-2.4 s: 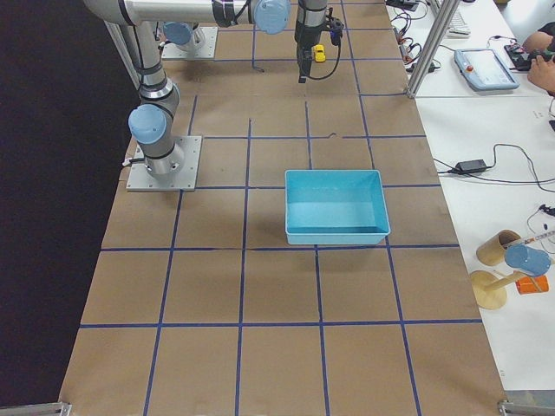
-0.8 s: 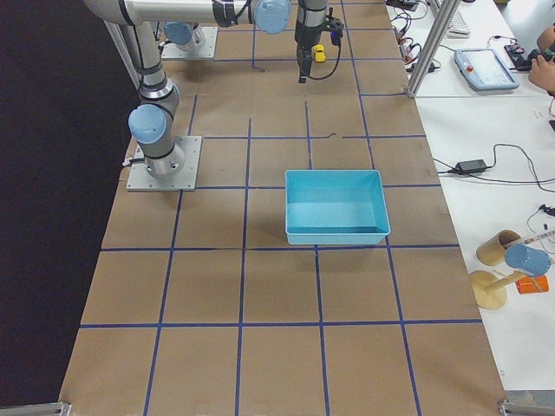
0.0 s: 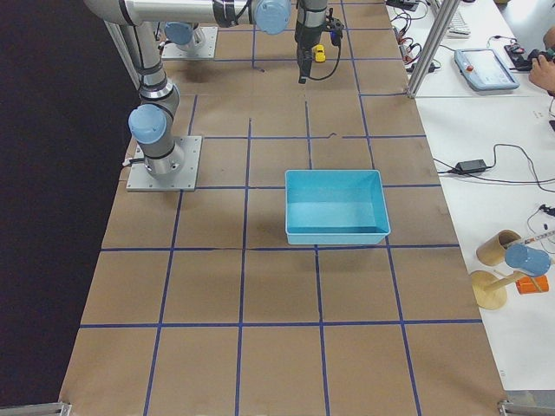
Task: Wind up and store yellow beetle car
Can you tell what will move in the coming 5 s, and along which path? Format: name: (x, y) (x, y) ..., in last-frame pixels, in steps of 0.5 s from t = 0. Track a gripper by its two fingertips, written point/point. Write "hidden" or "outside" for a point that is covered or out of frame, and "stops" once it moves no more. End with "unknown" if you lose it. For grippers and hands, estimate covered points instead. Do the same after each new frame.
robot's left gripper: (317, 12)/(298, 12) (326, 26)/(307, 26) (327, 38)/(310, 37) (323, 47)/(307, 46) (325, 49)/(309, 49) (326, 50)/(310, 50) (324, 52)/(311, 51) (322, 49)/(313, 49) stops

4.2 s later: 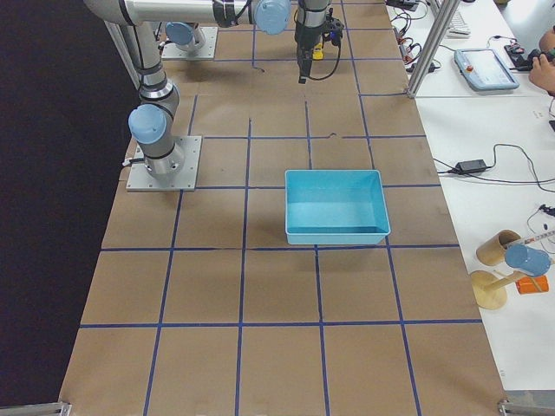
robot's left gripper: (322, 49)/(313, 49) (322, 49)/(313, 48) (320, 48)/(311, 48) (319, 45)/(310, 44) (318, 41)/(310, 40) (317, 38)/(309, 38) (316, 36)/(308, 35) (315, 33)/(307, 33) (318, 28)/(309, 27) (323, 16)/(312, 16) (323, 18)/(310, 17)

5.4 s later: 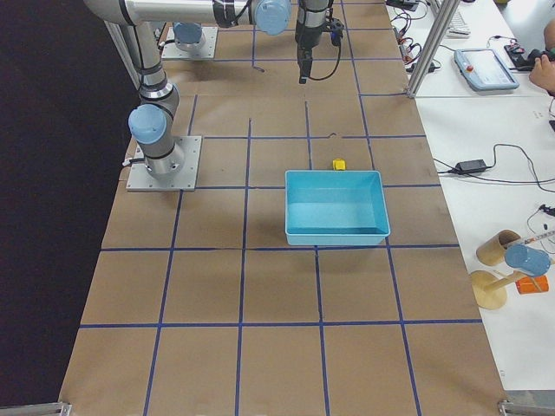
yellow toy beetle car: (339, 167) (339, 167) (339, 167) (339, 167) (339, 167) (339, 167) (339, 167) (339, 167) (340, 167) (343, 165) (348, 160)
robot's left gripper: (322, 19)/(310, 18) (323, 13)/(310, 13) (316, 0)/(302, 1) outside outside outside outside outside/(293, 1) outside/(289, 3) outside/(289, 1) outside
robot's right gripper: (301, 66)/(302, 84) (301, 66)/(302, 84) (304, 74)/(314, 92) (304, 93)/(322, 109) (307, 125)/(329, 137) (319, 154)/(343, 158) (325, 168)/(348, 168) (330, 173)/(353, 172) (331, 171)/(353, 170) (336, 172)/(346, 172) (341, 163)/(352, 164)

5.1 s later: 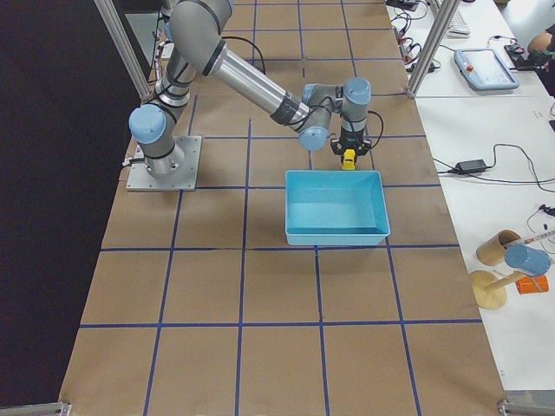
yellow toy beetle car: (349, 159) (352, 157) (355, 155) (347, 173) (340, 192) (337, 203) (339, 206) stops
robot's right gripper: (343, 161)/(354, 161) (349, 147)/(361, 150) (356, 150)/(363, 158) (347, 171)/(349, 182) (339, 193)/(339, 204) (337, 201)/(337, 213) (340, 203)/(341, 214) (342, 200)/(344, 216) (346, 180)/(350, 203) (350, 122)/(355, 144) (344, 69)/(347, 89)

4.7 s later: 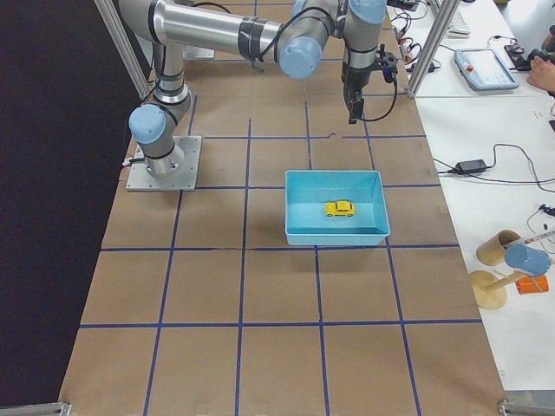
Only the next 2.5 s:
robot's right gripper: (348, 101)/(352, 123) (341, 61)/(343, 80) (324, 58)/(326, 76) (311, 61)/(314, 78) stops

